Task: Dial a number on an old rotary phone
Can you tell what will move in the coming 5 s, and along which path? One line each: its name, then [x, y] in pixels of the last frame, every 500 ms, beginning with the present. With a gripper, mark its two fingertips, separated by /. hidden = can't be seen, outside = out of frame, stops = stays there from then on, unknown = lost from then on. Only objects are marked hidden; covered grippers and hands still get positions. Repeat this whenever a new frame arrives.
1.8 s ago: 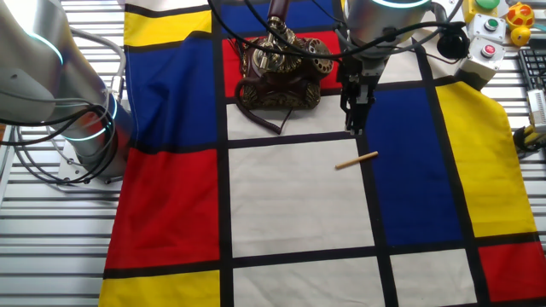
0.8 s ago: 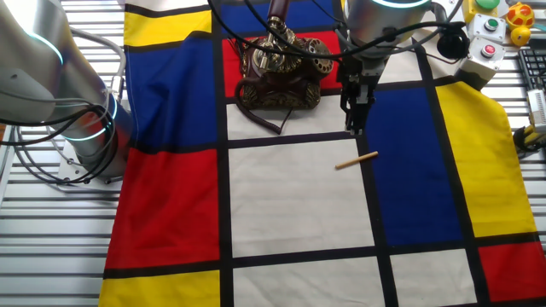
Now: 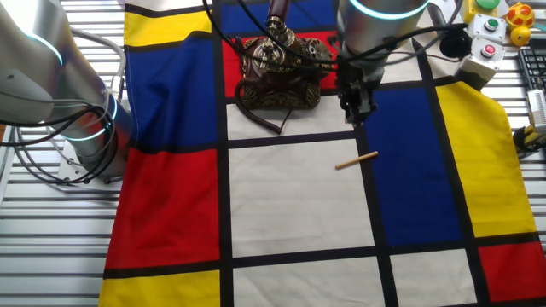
black robot gripper: [355, 127]/[348, 107] [357, 125]/[349, 105] [359, 122]/[350, 103] [375, 128]/[365, 110] [382, 149]/[373, 132] [381, 155]/[372, 138] stops

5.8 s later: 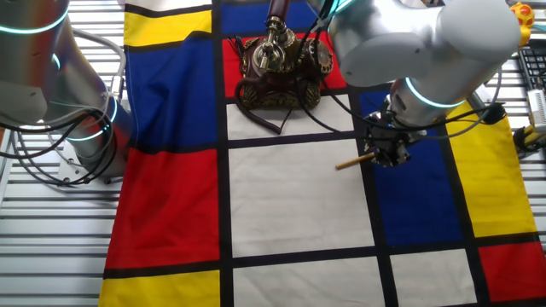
black robot gripper: [378, 163]/[369, 147] [377, 163]/[369, 147] [377, 163]/[368, 147] [376, 163]/[368, 148] [376, 163]/[368, 148] [376, 162]/[368, 148] [376, 160]/[369, 149] [376, 158]/[371, 151] [375, 157]/[373, 153] [376, 155]/[373, 151] [379, 147]/[376, 143]

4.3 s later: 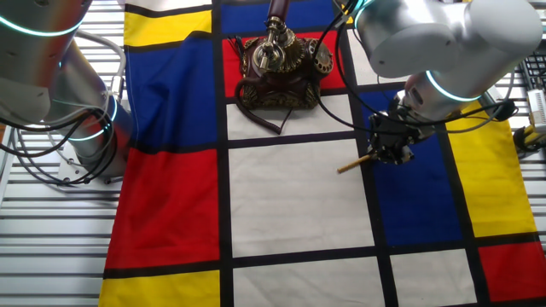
wooden stick: [357, 162] [359, 156] [363, 143] [366, 125] [368, 105] [369, 85] [373, 77] [373, 80] [372, 80] [365, 71] [344, 54]
black robot gripper: [375, 157]/[373, 153] [377, 152]/[375, 148] [381, 140]/[379, 135] [386, 122]/[384, 117] [389, 102]/[387, 98] [392, 83]/[390, 79] [395, 76]/[393, 72] [394, 76]/[393, 72] [394, 75]/[392, 71] [388, 67]/[386, 63] [364, 52]/[363, 48]

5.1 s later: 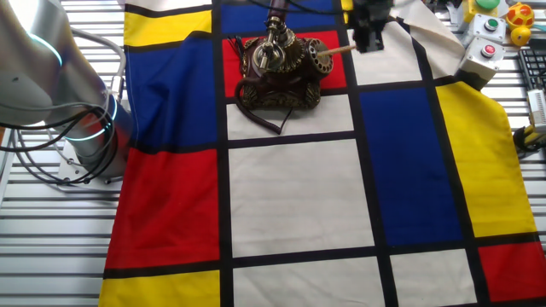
wooden stick: [339, 50] [337, 46] [336, 44] [335, 43] [334, 43] stops
black robot gripper: [358, 49]/[357, 44] [356, 44]/[354, 39] [354, 43]/[352, 38] [353, 41]/[352, 37] [352, 41]/[351, 37] [351, 42]/[349, 38] [347, 44]/[346, 40] stops

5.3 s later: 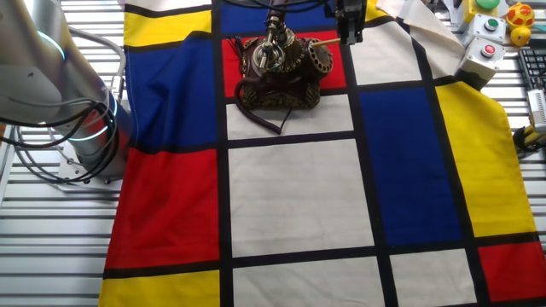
black robot gripper: [345, 41]/[343, 37] [344, 40]/[342, 36] [344, 39]/[343, 35] [346, 39]/[344, 35] [347, 38]/[346, 34] [348, 38]/[346, 34] [348, 39]/[347, 34] [349, 39]/[347, 35] [350, 39]/[348, 35] [352, 40]/[350, 35] [357, 44]/[355, 39]

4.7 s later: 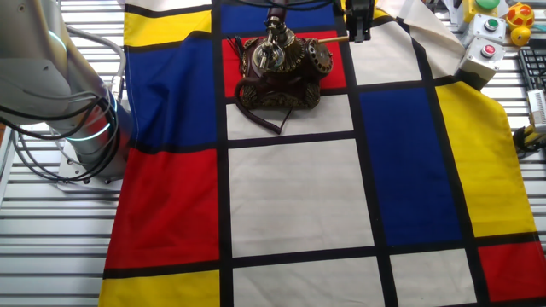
wooden stick: [337, 39] [342, 49] [352, 69] [361, 93] [366, 113] [365, 119] [364, 125] [364, 129] stops
black robot gripper: [352, 40]/[351, 36] [360, 46]/[357, 42] [370, 63]/[367, 59] [377, 85]/[375, 80] [381, 104]/[379, 99] [381, 110]/[378, 106] [381, 114]/[378, 110] [381, 119]/[378, 115] [381, 120]/[376, 113] [383, 125]/[373, 110] [381, 126]/[370, 111]

